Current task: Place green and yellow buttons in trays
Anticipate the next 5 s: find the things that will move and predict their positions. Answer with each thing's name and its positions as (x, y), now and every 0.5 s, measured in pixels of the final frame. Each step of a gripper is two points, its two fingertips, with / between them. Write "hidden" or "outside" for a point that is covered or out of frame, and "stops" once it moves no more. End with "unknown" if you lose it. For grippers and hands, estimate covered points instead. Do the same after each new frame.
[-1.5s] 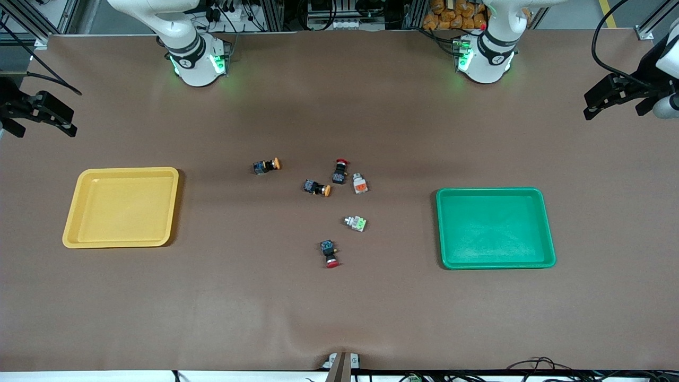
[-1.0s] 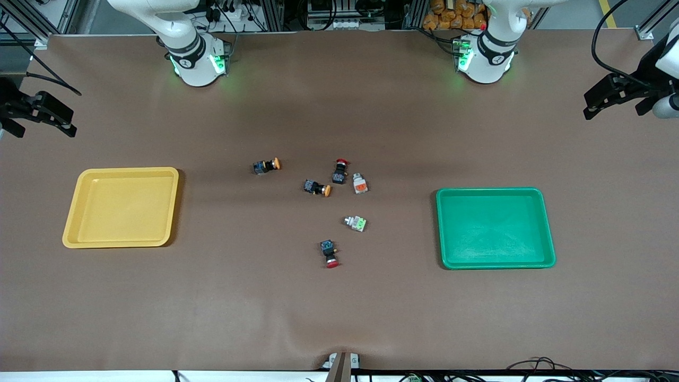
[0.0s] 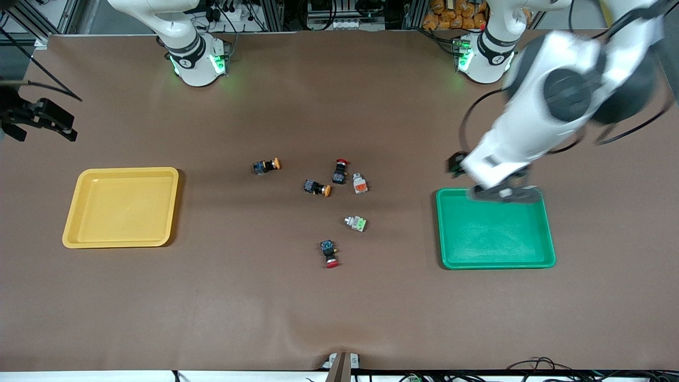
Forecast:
robot's left gripper: (457, 175)/(496, 177) (388, 205)/(419, 209) (356, 209)/(385, 219) (342, 217)/(369, 227) (343, 218)/(369, 229) (343, 217)/(369, 228) (342, 216)/(367, 226) (342, 219)/(366, 230) (345, 224)/(363, 232) (388, 243)/(410, 248) (453, 242)/(475, 242)
robot's right gripper: (27, 138)/(74, 138) (25, 164)/(74, 166) (36, 170)/(76, 176) (69, 151)/(97, 172) (101, 148)/(120, 172) (153, 146)/(166, 172) (192, 157)/(199, 184) (223, 163)/(229, 188) (246, 161)/(252, 186) (252, 159)/(258, 184) (260, 160)/(266, 182)

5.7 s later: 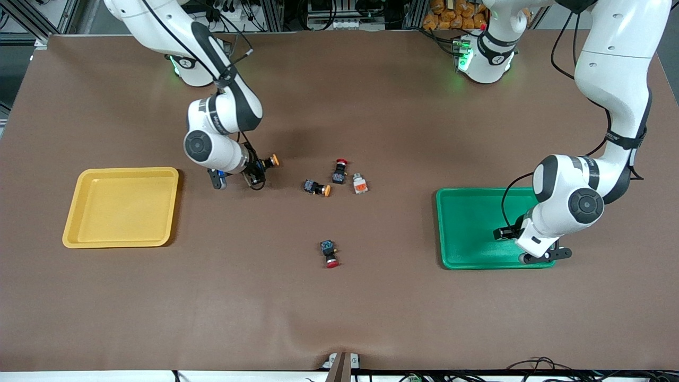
black button with yellow cap: (265, 163) (226, 164) (174, 171) (119, 181) (112, 190) (113, 193) (115, 195) (115, 195) hidden (115, 195) (115, 195)
robot's left gripper: (500, 238)/(520, 234) (508, 242)/(538, 238) (439, 233)/(467, 225) (383, 208)/(410, 199) (361, 202)/(387, 193) (351, 199)/(376, 192) (350, 199)/(372, 193) (351, 193)/(365, 189) (362, 193)/(373, 189) (424, 226)/(436, 221) (469, 236)/(482, 231)
robot's right gripper: (260, 163)/(263, 172) (220, 165)/(226, 174) (168, 174)/(177, 181) (115, 187)/(124, 191) (108, 196)/(117, 199) (101, 194)/(119, 201) (97, 189)/(120, 200) (122, 179)/(144, 194) (164, 172)/(185, 192) (209, 169)/(225, 193) (255, 168)/(267, 194)

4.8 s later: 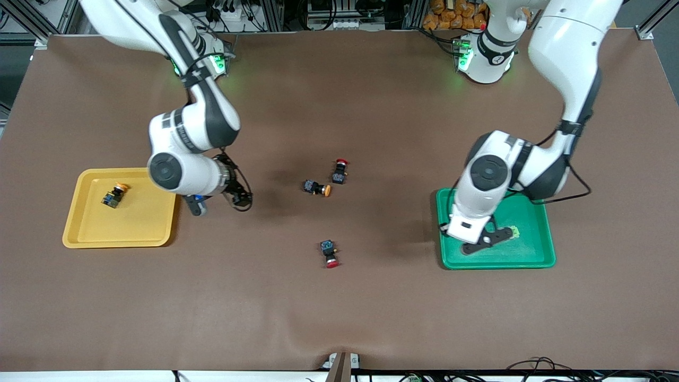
black button with yellow cap: (317, 189) (317, 189) (317, 189) (317, 189) (317, 189) (313, 185) (286, 182) (235, 179) (178, 185) (146, 193) (142, 198)
robot's left gripper: (453, 235)/(465, 230) (469, 234)/(481, 230) (473, 246)/(501, 235) (504, 235)/(541, 225) (539, 202)/(586, 199) (583, 171)/(634, 170) (582, 153)/(629, 151) (590, 148)/(637, 144) (593, 147)/(639, 143) (595, 148)/(641, 143) (603, 152)/(649, 146)
robot's right gripper: (235, 169)/(249, 194) (273, 169)/(285, 196) (297, 176)/(307, 202) (307, 178)/(316, 203) (314, 174)/(322, 197) (316, 180)/(319, 191) (284, 175)/(290, 186) (232, 172)/(241, 182) (172, 180)/(183, 187) (137, 189)/(148, 194) (135, 194)/(145, 198)

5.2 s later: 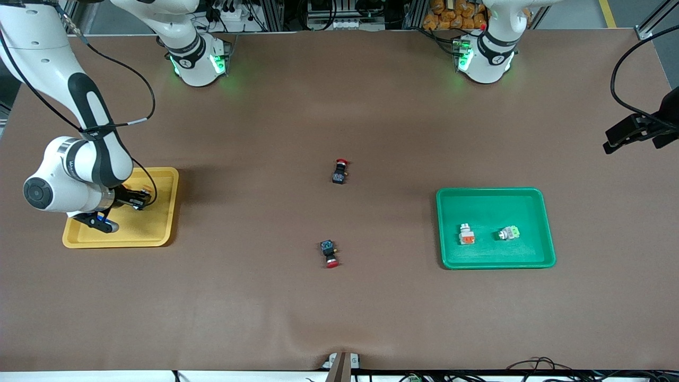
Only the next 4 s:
robot's left gripper: (607, 152)/(653, 146) (608, 140)/(654, 134) (589, 138)/(636, 134) (588, 135)/(635, 132) (586, 118)/(634, 114) (581, 125)/(628, 124) (578, 128)/(624, 127) stops
robot's right gripper: (138, 194)/(148, 198) (123, 187)/(148, 197) (87, 193)/(116, 204) (59, 203)/(95, 212) (46, 225)/(88, 231) (64, 158)/(112, 159) (65, 141)/(108, 143) (34, 139)/(79, 139) (37, 144)/(82, 144)

